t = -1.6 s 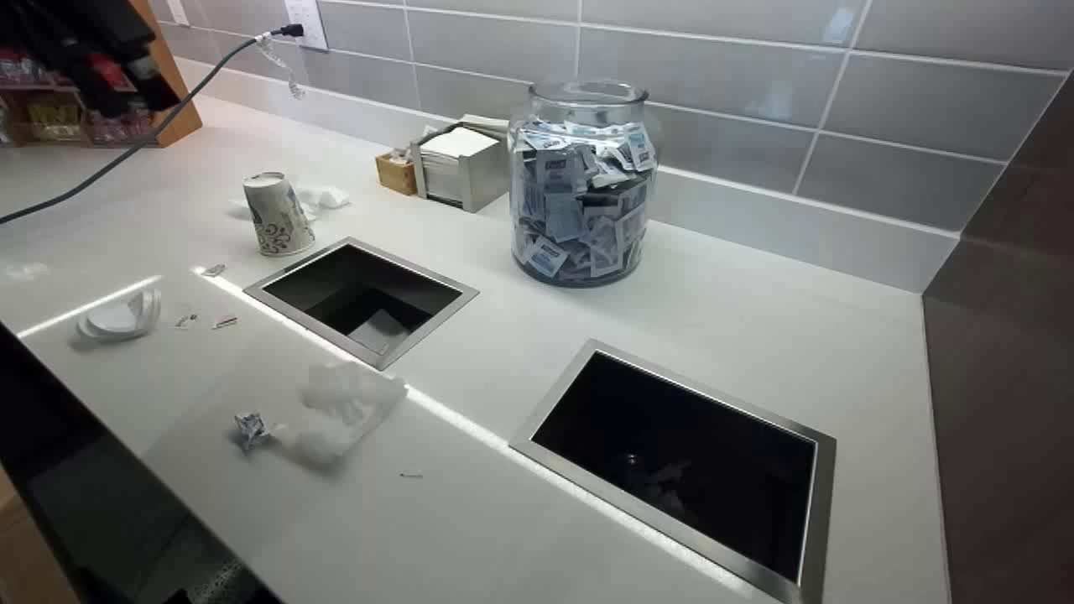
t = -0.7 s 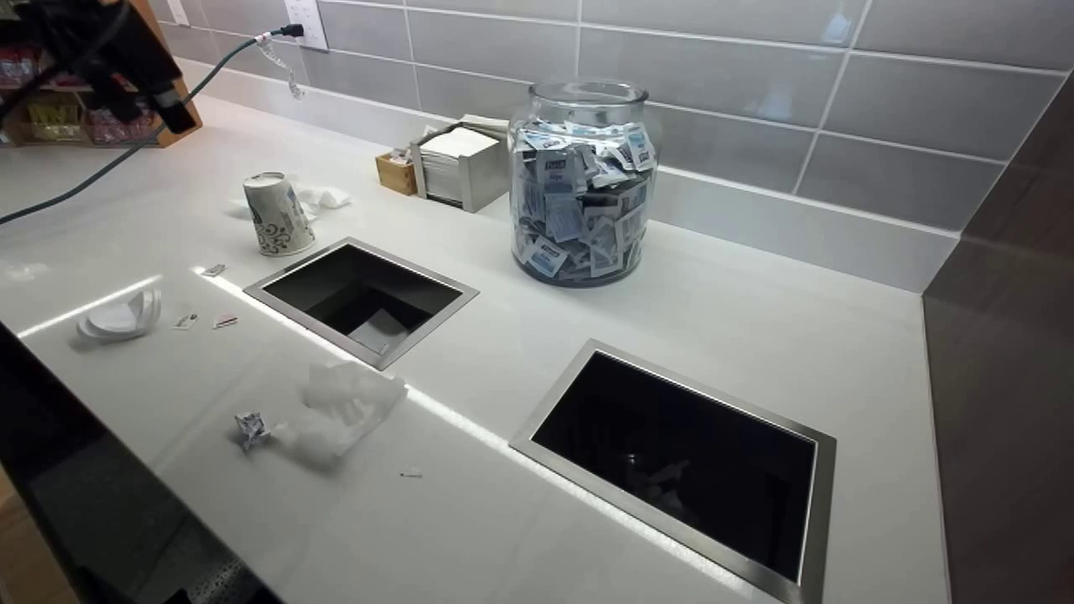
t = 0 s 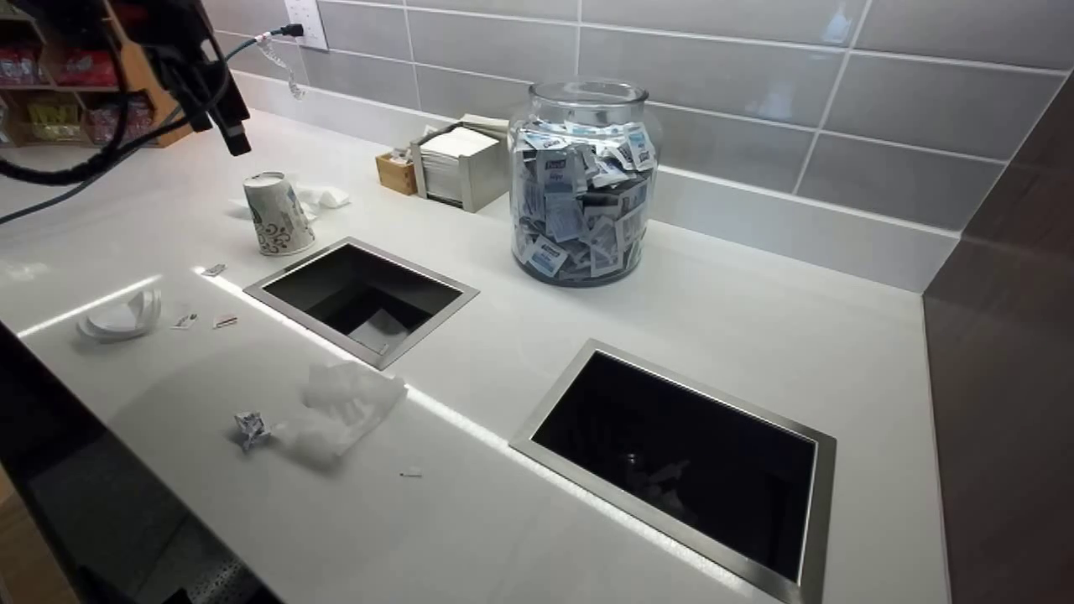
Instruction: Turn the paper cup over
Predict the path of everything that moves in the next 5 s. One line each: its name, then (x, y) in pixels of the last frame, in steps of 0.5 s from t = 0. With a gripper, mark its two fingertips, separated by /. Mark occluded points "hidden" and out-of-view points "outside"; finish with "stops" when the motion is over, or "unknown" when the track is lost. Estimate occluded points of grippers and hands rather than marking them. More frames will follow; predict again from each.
patterned paper cup: (277, 215) (277, 215) (277, 215) (277, 215) (277, 215) (277, 215) (277, 215) (277, 214) (279, 206) (286, 187) (299, 186)
gripper: (243, 153)/(207, 133) (253, 176)/(224, 159) (255, 177)/(227, 160) (260, 177)/(234, 158) (261, 188)/(240, 169) (272, 190)/(252, 169) (277, 194)/(259, 171) (279, 200)/(266, 183) (275, 194)/(263, 178) (283, 166)/(266, 156) (291, 169)/(274, 161)

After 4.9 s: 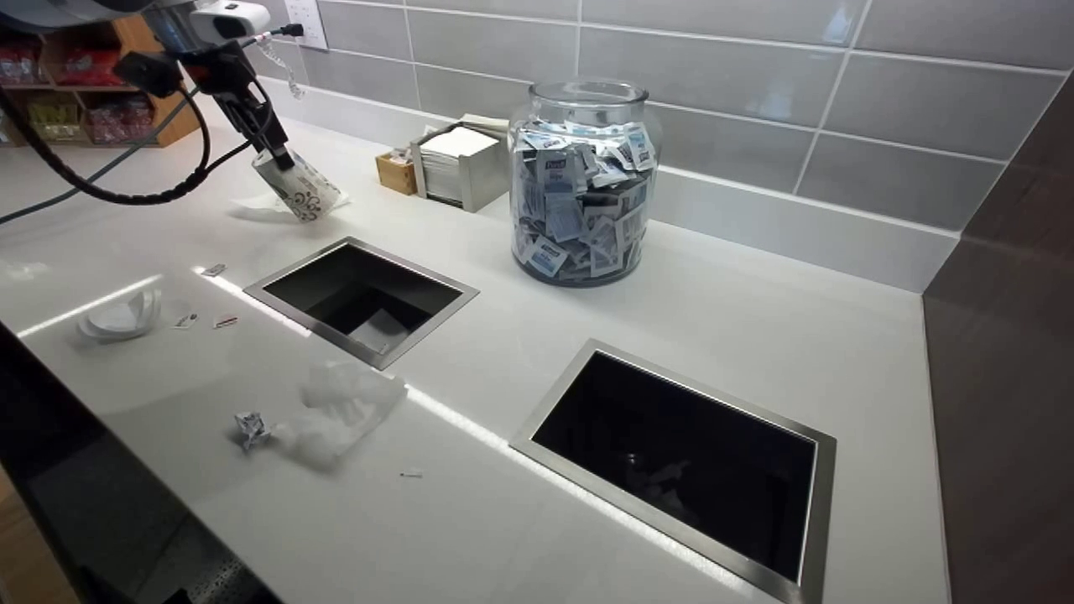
patterned paper cup: (297, 185) (310, 194) (322, 203) (331, 201) (331, 201) (331, 201) (331, 201) (330, 200) (326, 187) (324, 177) (336, 181)
gripper: (290, 168)/(272, 160) (299, 170)/(283, 165) (298, 170)/(276, 164) (299, 171)/(278, 162) (319, 162)/(300, 145) (323, 165)/(306, 146) (329, 174)/(312, 155) (332, 180)/(319, 167) (326, 173)/(313, 162) (317, 153)/(302, 148) (323, 155)/(311, 154)

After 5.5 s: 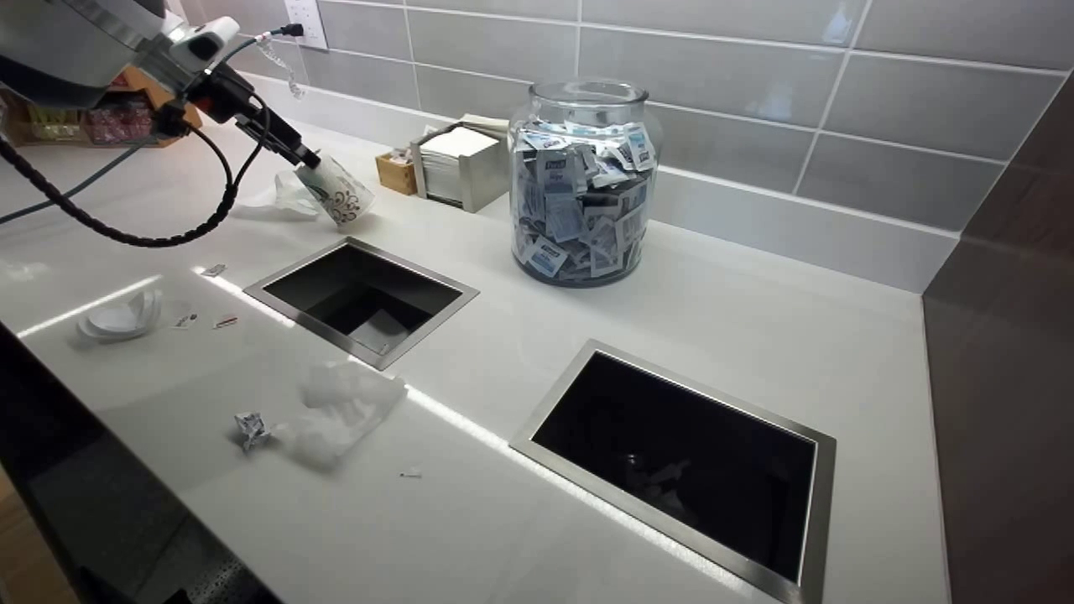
patterned paper cup: (334, 190) (352, 192) (365, 192) (378, 193) (378, 193) (378, 193) (378, 193) (378, 193) (378, 193) (375, 191) (370, 185)
gripper: (318, 163)/(305, 164) (311, 160)/(295, 161) (325, 158)/(312, 153) (350, 150)/(338, 136) (361, 158)/(351, 138) (370, 168)/(361, 148) (374, 168)/(366, 147) (380, 172)/(374, 149) (379, 177)/(375, 152) (371, 183)/(370, 165) (359, 169)/(354, 157)

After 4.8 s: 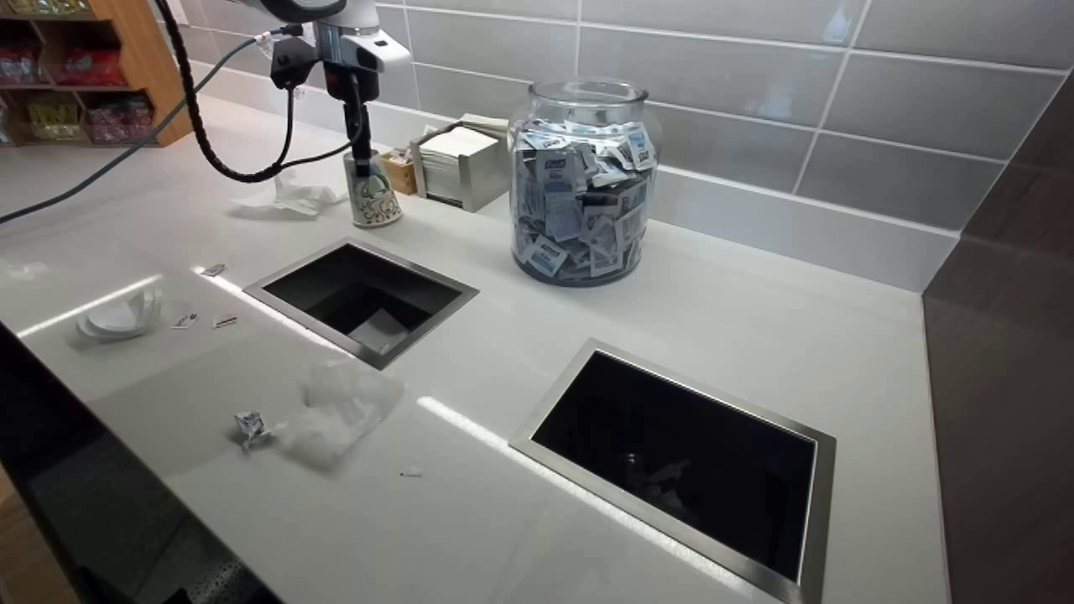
gripper: (365, 177)/(362, 162) (355, 162)/(349, 153) (373, 158)/(369, 153) (362, 173)/(362, 168) (352, 181)/(354, 173) (348, 180)/(350, 170) (360, 169)/(357, 153) (371, 172)/(370, 145) (380, 185)/(383, 157) (398, 202)/(402, 176) (404, 217)/(408, 191)

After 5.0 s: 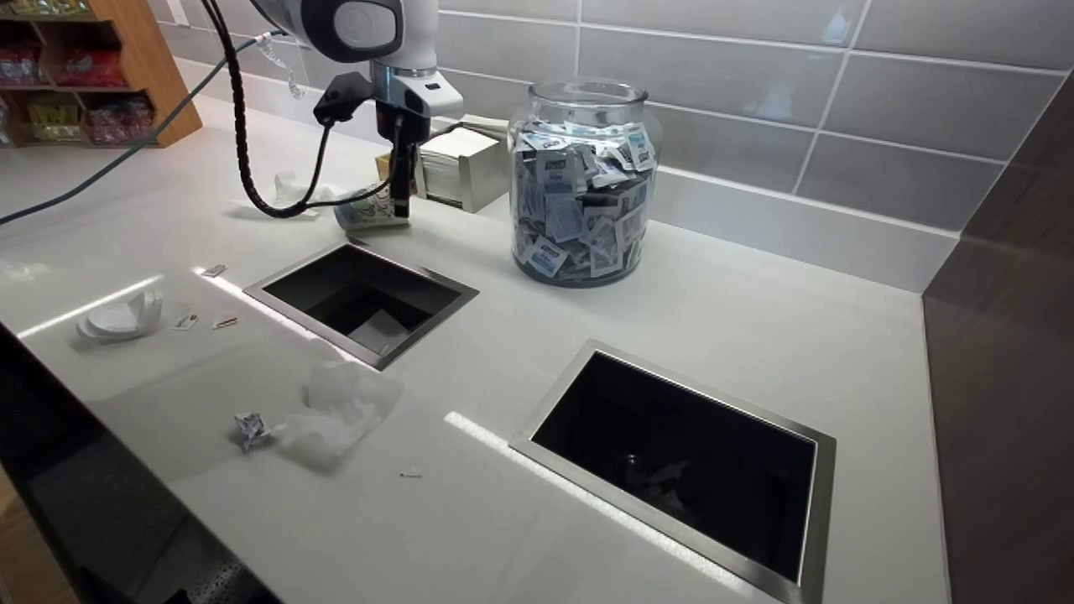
patterned paper cup: (373, 206) (371, 208) (362, 195) (349, 183) (337, 175) (349, 177) (360, 182) (363, 188) (357, 194) (352, 199) (349, 200)
gripper: (404, 217)/(408, 191) (399, 223)/(403, 208) (398, 208)/(399, 207) (381, 181)/(382, 180) (369, 165)/(369, 164) (369, 155)/(368, 154) (384, 159)/(384, 158) (380, 163)/(380, 162) (373, 169)/(373, 168) (371, 167)/(369, 164) (370, 165)/(359, 148)

